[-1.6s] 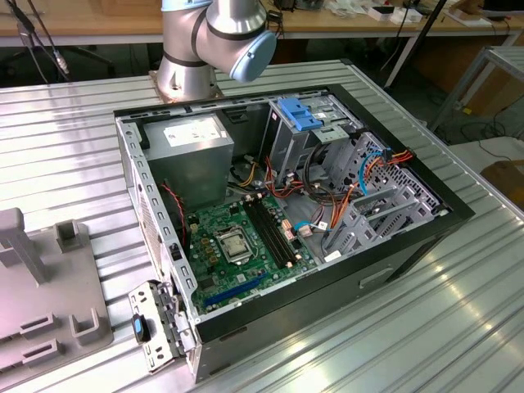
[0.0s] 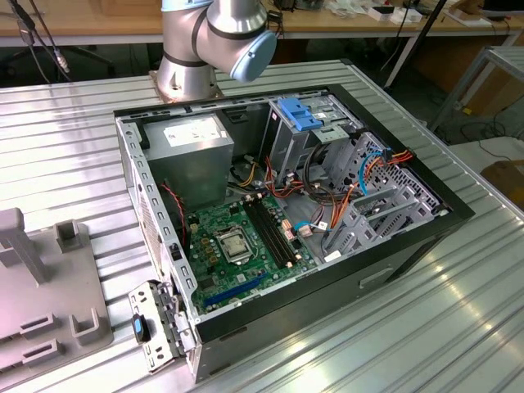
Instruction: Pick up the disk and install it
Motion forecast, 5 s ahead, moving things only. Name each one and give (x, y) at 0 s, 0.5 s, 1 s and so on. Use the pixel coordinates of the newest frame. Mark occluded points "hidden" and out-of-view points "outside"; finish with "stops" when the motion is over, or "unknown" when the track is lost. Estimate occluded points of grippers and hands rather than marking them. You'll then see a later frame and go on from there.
hard disk in blue caddy: hidden hidden hidden hidden hidden hidden hidden (3, 105) (5, 99) (9, 90) (12, 80)

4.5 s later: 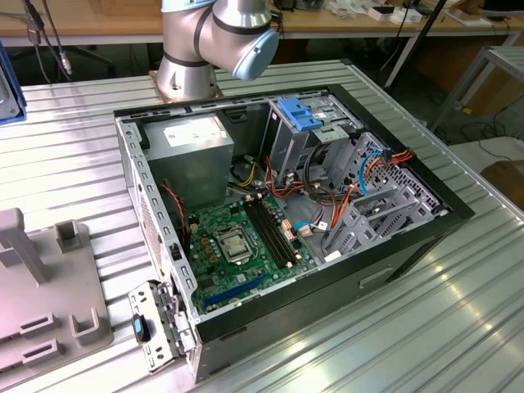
hard disk in blue caddy: (9, 90) (12, 80) (16, 70) (21, 64) (28, 62) (35, 59) (42, 57) (48, 55) (55, 55) (63, 54) (72, 52)

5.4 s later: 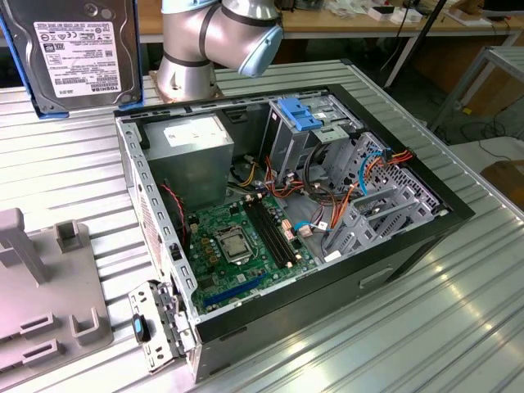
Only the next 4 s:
hard disk in blue caddy: (79, 52) (91, 51) (103, 50) (117, 50) (135, 49) (157, 48) (182, 47) (207, 46) (227, 45)

